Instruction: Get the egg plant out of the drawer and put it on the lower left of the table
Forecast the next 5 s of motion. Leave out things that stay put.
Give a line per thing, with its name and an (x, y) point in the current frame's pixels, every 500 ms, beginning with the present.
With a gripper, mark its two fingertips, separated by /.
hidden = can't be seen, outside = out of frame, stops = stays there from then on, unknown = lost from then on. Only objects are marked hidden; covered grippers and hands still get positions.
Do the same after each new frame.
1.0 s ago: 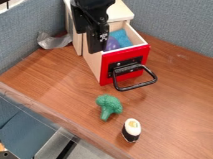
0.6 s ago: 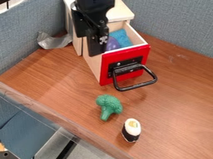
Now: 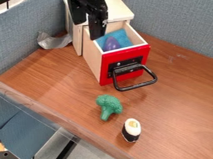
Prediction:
purple toy eggplant: (112, 47) (112, 47) (112, 47) (112, 47) (112, 47) (111, 47) (109, 47) (107, 45) (105, 42) (106, 17) (81, 17)
black robot gripper: (80, 23)/(96, 38) (89, 21)/(107, 34) (99, 19)/(118, 30) (101, 23)/(121, 33) (99, 31)/(119, 41) (98, 38)/(117, 48) (99, 45)/(114, 54) (98, 45)/(114, 55) (96, 42)/(112, 52) (96, 20)/(115, 29) (71, 20)/(91, 30)

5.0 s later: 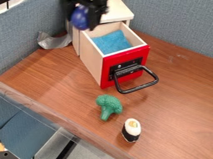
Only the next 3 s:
purple toy eggplant: (81, 17) (49, 35) (34, 55) (32, 69) (29, 77) (30, 79) (34, 79)
black robot gripper: (71, 20)/(91, 30) (39, 38)/(60, 48) (25, 56)/(43, 67) (23, 70)/(40, 80) (19, 78)/(37, 88) (20, 79)/(39, 89) (24, 73)/(43, 85)

